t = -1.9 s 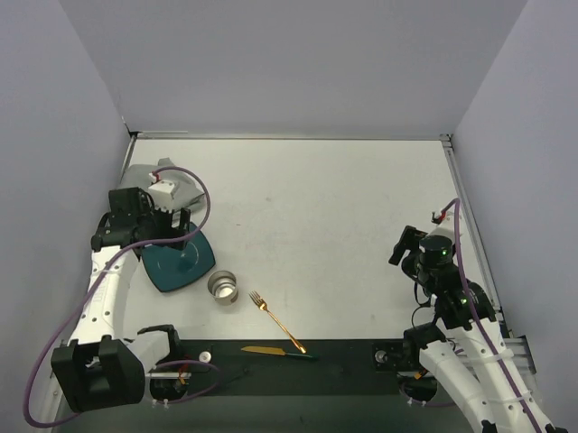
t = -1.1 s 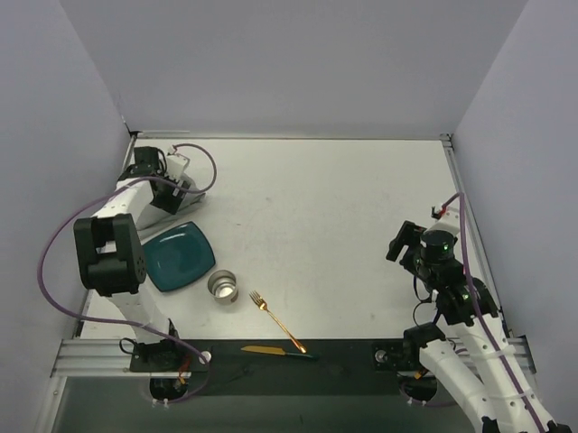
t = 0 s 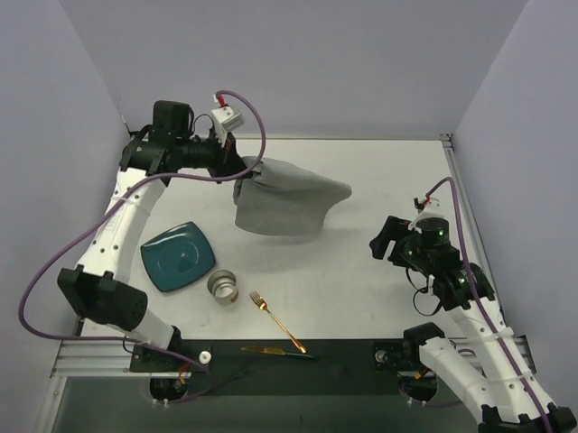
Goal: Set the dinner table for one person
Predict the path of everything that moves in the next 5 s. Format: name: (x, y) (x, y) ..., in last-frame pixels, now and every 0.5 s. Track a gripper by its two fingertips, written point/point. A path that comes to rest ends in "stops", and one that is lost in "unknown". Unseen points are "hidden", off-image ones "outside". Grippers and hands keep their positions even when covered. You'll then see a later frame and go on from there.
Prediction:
grey cloth placemat: (287, 197) (269, 252) (268, 251) (268, 251) (263, 238) (282, 243) (300, 247) (307, 243) (310, 237) (328, 201) (333, 189)
robot's left gripper: (250, 173)/(250, 173) (229, 213)/(242, 218) (166, 194)/(185, 196) (159, 209)/(179, 212) (170, 209)/(189, 213) (246, 182)/(260, 205) (307, 236)/(309, 263) (310, 289)/(303, 314) (302, 281)/(302, 281) (255, 159)/(255, 159) (242, 136)/(242, 136)
robot's right gripper: (372, 243)/(393, 248) (345, 262)/(366, 261) (297, 302)/(308, 287) (285, 309)/(290, 297) (289, 284)/(289, 284) (324, 164)/(324, 164) (383, 185)/(384, 185) (391, 201)/(391, 201) (394, 196)/(395, 196) (433, 178)/(434, 178) (456, 145)/(457, 145)

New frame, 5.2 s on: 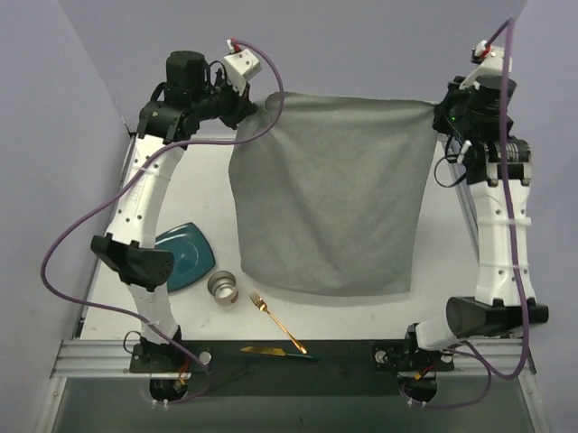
grey cloth placemat: (331, 191) (338, 103) (323, 168) (325, 206) (330, 219) (331, 226) stops
metal cup: (223, 287) (223, 287) (223, 287) (223, 287) (223, 287) (223, 287) (223, 287) (223, 287) (230, 270) (282, 213) (380, 180)
robot's left gripper: (252, 107)/(252, 107) (249, 59)/(249, 59) (256, 185)/(257, 188) (242, 220)/(244, 236) (240, 235)/(243, 252) (229, 225)/(236, 240) (184, 230)/(199, 241) (143, 248)/(162, 253) (141, 245)/(160, 251) stops
robot's right gripper: (441, 107)/(442, 107) (450, 56)/(451, 56) (391, 209)/(391, 209) (381, 242)/(381, 242) (389, 272)/(396, 277) (401, 267)/(411, 276) (325, 256)/(341, 257) (219, 276)/(235, 267) (233, 276)/(233, 275) (305, 184)/(306, 183) (395, 179)/(396, 179)

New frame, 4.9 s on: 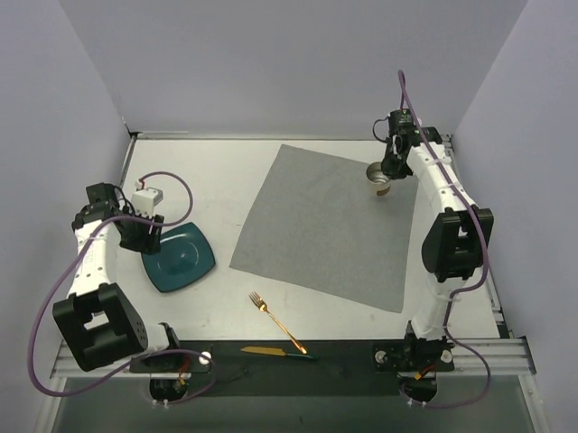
metal cup: (378, 179) (386, 186) (389, 195) (390, 197) (390, 197) (390, 197) (390, 197) (390, 197) (390, 197) (390, 197) hidden
teal square plate: (178, 256) (178, 256) (178, 256) (178, 256) (183, 255) (192, 252) (194, 252) (191, 252) (185, 250) (203, 233) (254, 215)
robot's left gripper: (141, 244)/(160, 249) (142, 245)/(161, 250) (143, 245)/(161, 250) (143, 247)/(161, 250) (130, 267)/(146, 264) (148, 256)/(161, 254) (150, 254)/(162, 252) (147, 253)/(160, 252) (153, 253)/(165, 251) (134, 236)/(147, 234) (138, 237)/(151, 235)
robot's right gripper: (390, 176)/(391, 176) (398, 184)/(398, 184) (401, 195)/(402, 196) (394, 181)/(413, 187) (283, 189)/(302, 188) (223, 244)/(238, 247) (219, 238)/(230, 242) (210, 241)/(217, 245) (210, 244)/(211, 244) (227, 225)/(228, 226) (280, 212)/(280, 213)

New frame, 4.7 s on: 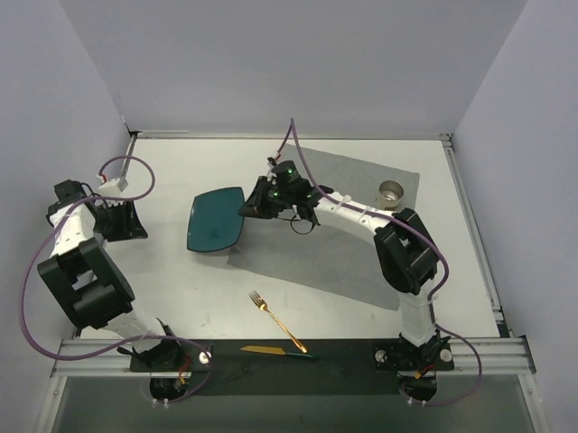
teal square plate: (216, 219) (290, 212) (316, 215) (317, 223) (321, 223) stops
robot's left gripper: (135, 237)/(148, 235) (150, 234)/(163, 233) (162, 230)/(175, 231) (160, 231)/(174, 232) (158, 231)/(172, 232) (158, 231)/(172, 233) (201, 224)/(213, 231) (246, 234)/(254, 246) (241, 245)/(248, 257) stops
robot's right gripper: (240, 212)/(241, 212) (322, 208)/(323, 209) (340, 217)/(341, 218) (343, 226)/(344, 226) (348, 225)/(349, 226) (353, 226)/(357, 228) (353, 234)/(360, 240) (344, 241)/(349, 246) (344, 243)/(345, 245) (354, 241)/(354, 242) (347, 243)/(348, 244)

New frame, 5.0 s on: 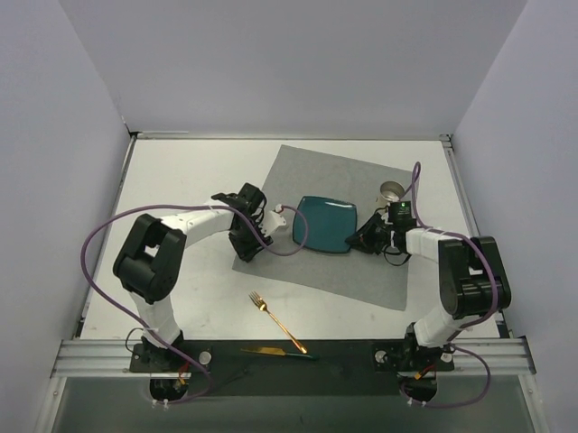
gold fork: (277, 321) (277, 321) (277, 321) (277, 321) (270, 302) (262, 231) (268, 210) (277, 213) (281, 215) stops
robot's left gripper: (244, 248)/(250, 261) (236, 239)/(245, 252) (156, 217)/(176, 225) (159, 235)/(178, 241) stops
robot's right gripper: (347, 242)/(348, 243) (348, 233)/(361, 239) (276, 305)/(290, 296) (267, 323)/(276, 315) (268, 304)/(268, 304) (264, 212)/(264, 212) (269, 202)/(269, 202) (278, 205)/(279, 205) (284, 209)/(284, 209) (281, 209)/(284, 210) (271, 199)/(283, 200)

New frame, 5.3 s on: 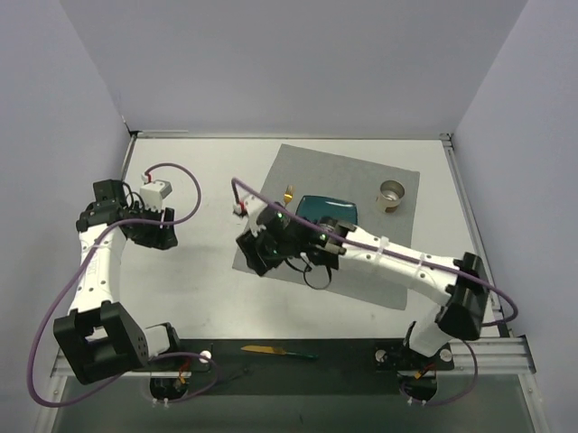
gold knife with green handle: (279, 353) (279, 353) (281, 340) (287, 306) (301, 268) (341, 253) (377, 241) stops
robot's right gripper: (251, 263)/(262, 252) (278, 350)/(283, 337) (290, 357)/(294, 348) (289, 356)/(291, 353) (301, 281)/(304, 280) (374, 248)/(377, 249) (373, 247)/(375, 248) (373, 249)/(376, 249) (371, 250)/(376, 252) (371, 234)/(382, 237) (419, 211)/(444, 233)

